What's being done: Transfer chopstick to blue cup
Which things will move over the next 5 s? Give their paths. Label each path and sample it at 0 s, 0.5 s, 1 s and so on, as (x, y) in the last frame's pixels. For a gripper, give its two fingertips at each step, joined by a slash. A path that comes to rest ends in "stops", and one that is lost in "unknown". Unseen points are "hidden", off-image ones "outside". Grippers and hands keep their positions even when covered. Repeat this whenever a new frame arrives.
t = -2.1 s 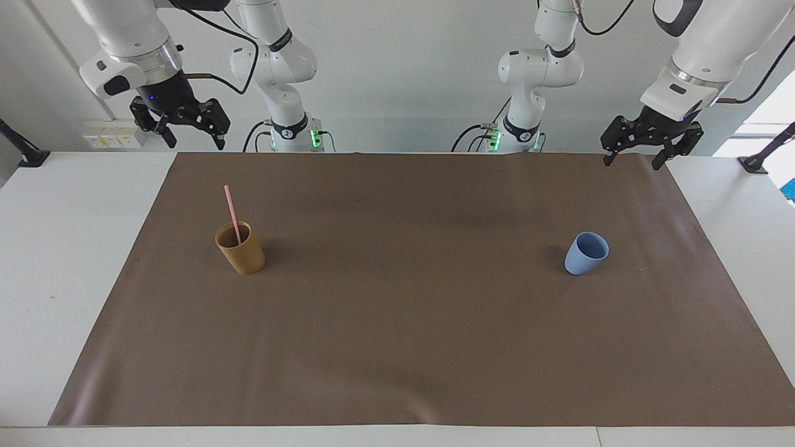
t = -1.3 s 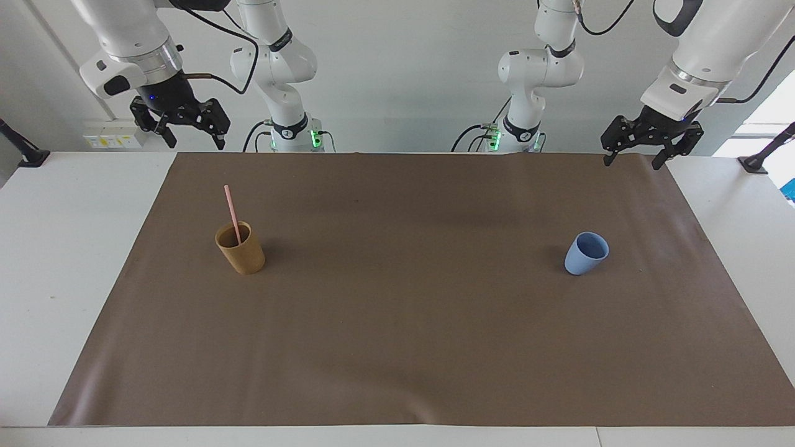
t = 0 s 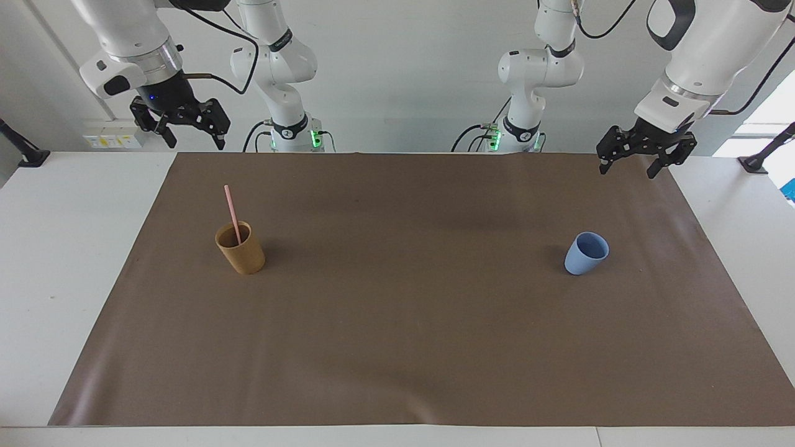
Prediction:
blue cup: (586, 253) (586, 253) (586, 253) (585, 253) (582, 252) (564, 243) (480, 232) (431, 222) (420, 221) stops
robot's left gripper: (603, 177)/(647, 181) (608, 211)/(649, 212) (601, 242)/(636, 243) (590, 254)/(618, 255) (596, 257)/(597, 257) (584, 247)/(586, 247) (486, 233)/(487, 233) (436, 225)/(438, 225) (422, 226)/(443, 225) (451, 204)/(485, 204) (522, 211)/(559, 211)
robot's right gripper: (175, 145)/(221, 147) (175, 145)/(221, 147) (175, 145)/(221, 147) (175, 145)/(221, 147) (175, 145)/(221, 147) (175, 145)/(221, 147) (175, 145)/(221, 147) (175, 145)/(221, 147) (174, 139)/(220, 140) (191, 161)/(233, 162) (205, 199)/(243, 194)

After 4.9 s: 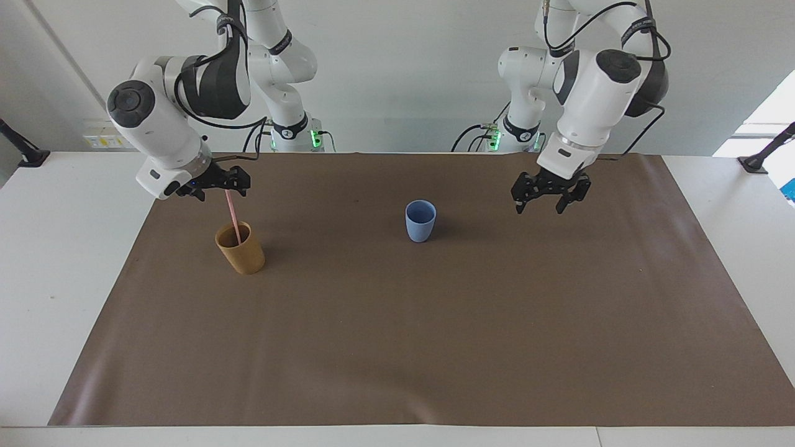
pink chopstick: (236, 226) (236, 226) (235, 226) (235, 226) (225, 200) (224, 183) (253, 165) (335, 170) (419, 172) (424, 172) (422, 182)
robot's left gripper: (512, 213)/(549, 212) (583, 183)/(626, 184) (612, 159)/(659, 159) (619, 152)/(665, 153) (614, 147)/(660, 150) stops
robot's right gripper: (205, 197)/(243, 193) (210, 196)/(246, 190) (226, 194)/(234, 192) (228, 192)/(229, 191) (218, 165)/(219, 165) (217, 123)/(218, 123) (316, 128)/(318, 128) (407, 129)/(408, 129) (436, 137)/(438, 138) (431, 135)/(432, 135) (436, 154)/(437, 154)

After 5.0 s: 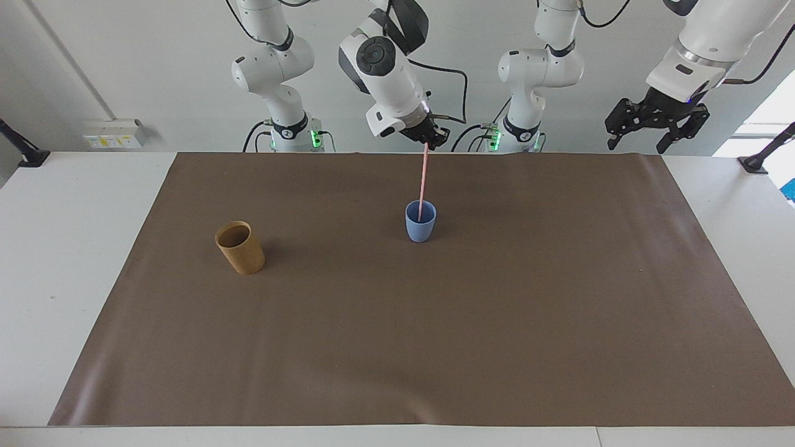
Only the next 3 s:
pink chopstick: (422, 183) (424, 190) (426, 198) stops
robot's right gripper: (436, 155)/(437, 155) (426, 170)/(440, 173) (379, 191)/(413, 196) (300, 201)/(340, 203) (236, 162)/(280, 165) (205, 142)/(249, 146) (183, 145)/(230, 144)

